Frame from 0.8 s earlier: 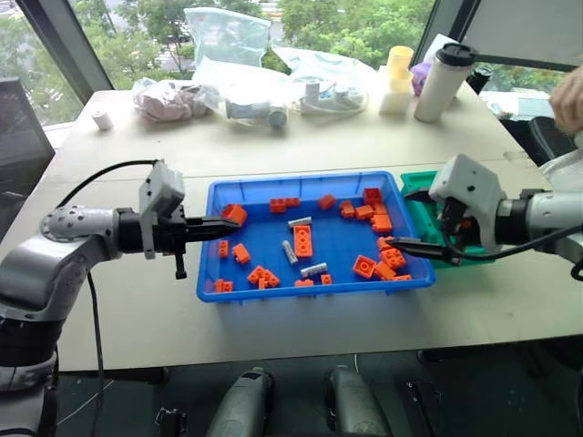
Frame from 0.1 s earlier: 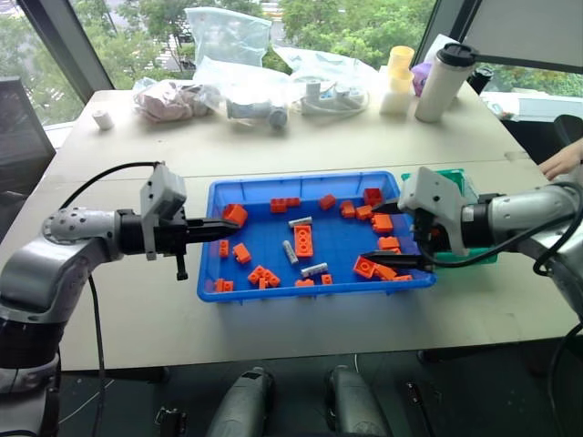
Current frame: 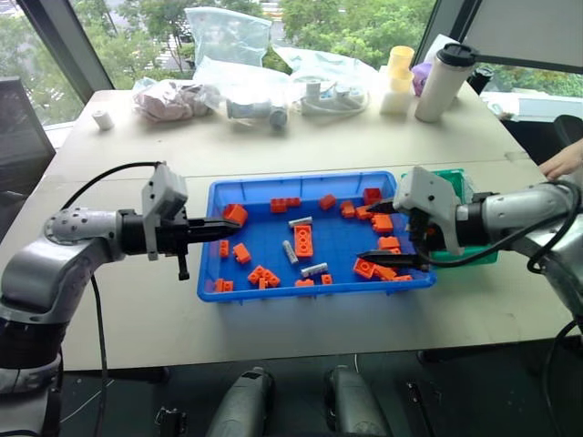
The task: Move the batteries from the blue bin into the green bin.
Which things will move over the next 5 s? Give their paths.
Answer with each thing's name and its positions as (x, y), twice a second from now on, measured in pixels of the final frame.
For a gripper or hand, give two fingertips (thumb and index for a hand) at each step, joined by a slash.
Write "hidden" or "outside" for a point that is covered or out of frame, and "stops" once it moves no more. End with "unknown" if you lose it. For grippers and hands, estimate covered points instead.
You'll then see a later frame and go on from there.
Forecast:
silver battery: (313, 269) (311, 269) (310, 269) (319, 252) hidden hidden hidden (424, 224) (418, 222) (417, 221) (424, 224)
silver battery: (290, 252) (287, 252) (286, 252) (269, 225) (264, 216) (262, 213) (260, 209) (251, 210) (245, 211) (238, 216) (319, 181)
long orange brick: (302, 240) (300, 240) (299, 240) (301, 238) (302, 238) (303, 238) (303, 239) (294, 237) (289, 237) (289, 238) (295, 237)
small orange brick: (326, 280) (324, 280) (322, 280) (331, 272) (333, 270) (333, 270) (333, 270) (325, 268) (321, 268) (321, 268) (326, 268)
square orange brick: (234, 215) (231, 216) (230, 216) (230, 216) (230, 216) (230, 216) (230, 216) (221, 217) (216, 218) (216, 232) (222, 238)
left gripper: (240, 225)/(240, 229) (244, 227)/(243, 231) (245, 229)/(243, 233) (245, 228)/(243, 232) (234, 218)/(232, 222) (220, 207)/(219, 211) (207, 196)/(205, 199) (196, 201)/(195, 205) (197, 203)/(195, 206) (198, 202)/(196, 206) (210, 202)/(208, 205)
right gripper: (356, 255)/(366, 209) (328, 269)/(330, 228) (318, 279)/(315, 245) (322, 257)/(322, 245) (310, 245)/(315, 231) (294, 238)/(303, 214) (277, 230)/(291, 198) (246, 223)/(255, 197) (235, 231)/(238, 205) (236, 228)/(238, 213) (323, 189)/(327, 182)
human hand: (539, 168)/(542, 176) (535, 166)/(537, 174) (532, 165)/(534, 176) (533, 166)/(535, 177) (533, 165)/(536, 176) (532, 165)/(536, 175) (532, 164)/(536, 175) (520, 158)/(523, 170) (513, 155)/(516, 167) (512, 155)/(516, 167) (532, 149)/(535, 159)

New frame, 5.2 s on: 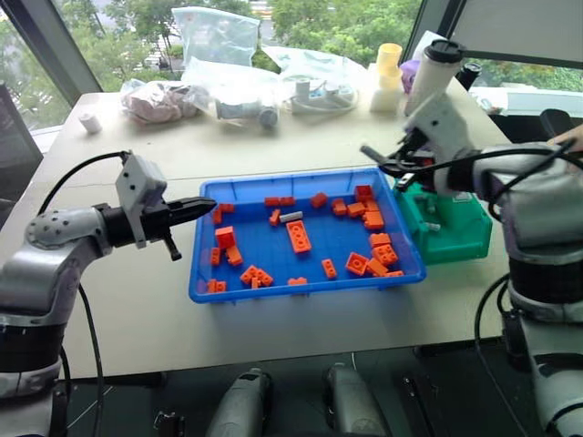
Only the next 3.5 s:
silver battery: (375, 156) (445, 200) (449, 242) hidden hidden hidden hidden (449, 242)
silver battery: (291, 217) (291, 217) (291, 217) (291, 217) (291, 217) (286, 218) (363, 224) (440, 231)
long orange brick: (299, 237) (299, 237) (299, 237) (299, 237) (291, 243) (285, 245) (288, 244) (291, 244)
left gripper: (217, 201)/(215, 205) (236, 198)/(235, 201) (238, 198)/(237, 202) (244, 211)/(242, 215) (242, 218)/(240, 221) (241, 215)/(240, 218) (250, 210)/(248, 214) (258, 206)/(256, 209)
right gripper: (379, 167)/(385, 158) (453, 211)/(458, 201) (357, 202)/(382, 168) (296, 218)/(312, 192) (290, 224)/(303, 200) (290, 221)/(293, 214) (372, 224)/(381, 210) (455, 226)/(468, 206)
human hand: (545, 145)/(547, 153) (527, 163)/(532, 175) (528, 162)/(532, 173) (527, 163)/(531, 174) (527, 163)/(531, 174) (521, 158)/(526, 169) (525, 161)/(529, 172) (528, 163)/(532, 174)

